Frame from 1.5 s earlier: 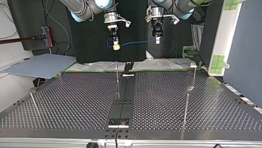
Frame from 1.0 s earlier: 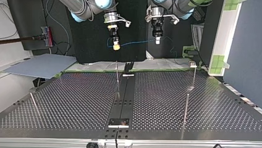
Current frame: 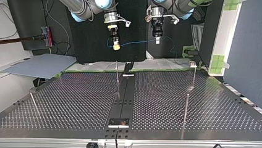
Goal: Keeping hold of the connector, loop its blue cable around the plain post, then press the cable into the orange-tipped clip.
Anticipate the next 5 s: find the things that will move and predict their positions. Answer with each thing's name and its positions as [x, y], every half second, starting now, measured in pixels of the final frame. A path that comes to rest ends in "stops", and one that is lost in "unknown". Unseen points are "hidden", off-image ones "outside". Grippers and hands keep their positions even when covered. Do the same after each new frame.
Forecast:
blue cable with connector: [151, 40] [151, 40] [151, 40] [151, 40] [151, 39] [151, 38] [151, 37] [151, 40] [149, 49] [149, 59] [161, 71]
robot's left gripper: [158, 43] [158, 43] [158, 43] [158, 43] [160, 40] [160, 40] [160, 40] [160, 47] [163, 59] [172, 69] [187, 80]
robot's right gripper: [117, 47] [117, 47] [117, 47] [117, 47] [117, 47] [118, 45] [122, 38] [123, 40] [124, 50] [124, 59] [125, 67]

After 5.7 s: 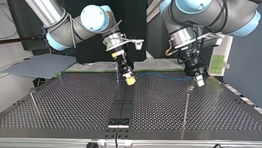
blue cable with connector: [169, 78] [172, 86] [175, 93] [179, 99] [182, 106] [182, 107] [179, 104] [175, 101] [173, 101] [172, 102] [171, 99]
robot's left gripper: [202, 84] [201, 91] [210, 103] [221, 117] [219, 118] [214, 117] [206, 112] [198, 106] [191, 102] [192, 101] [191, 103]
robot's right gripper: [131, 79] [129, 93] [127, 99] [130, 101] [131, 99] [130, 98] [130, 95] [133, 87] [133, 82] [135, 80] [134, 74]

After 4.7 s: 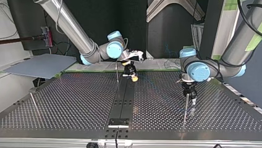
blue cable with connector: [172, 101] [170, 97] [169, 96] [168, 97] [167, 97] [166, 96] [165, 94] [165, 92] [166, 91] [167, 90] [167, 89]
robot's right gripper: [135, 77] [134, 70] [135, 63] [130, 53] [125, 52] [118, 50] [113, 46] [109, 45] [104, 48] [105, 45] [105, 42]

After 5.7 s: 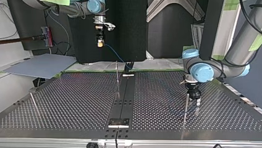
robot's left gripper: [196, 102] [193, 102] [198, 103] [202, 106] [197, 101] [201, 100] [202, 97] [197, 97] [209, 94] [220, 95] [203, 89]
robot's right gripper: [101, 45] [100, 47] [100, 47] [100, 47] [100, 47] [100, 47] [100, 47] [100, 47] [99, 47] [95, 48] [93, 48]

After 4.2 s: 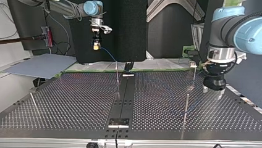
robot's left gripper: [214, 95] [215, 90] [194, 88] [177, 82] [172, 76] [174, 77] [179, 80] [184, 85] [189, 83] [190, 84] [181, 90]

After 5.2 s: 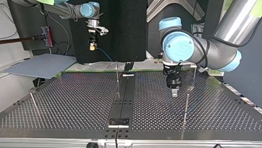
robot's left gripper: [175, 92] [172, 99] [170, 102] [165, 101] [171, 104] [169, 106] [175, 107] [173, 104] [173, 100] [170, 95] [166, 89]

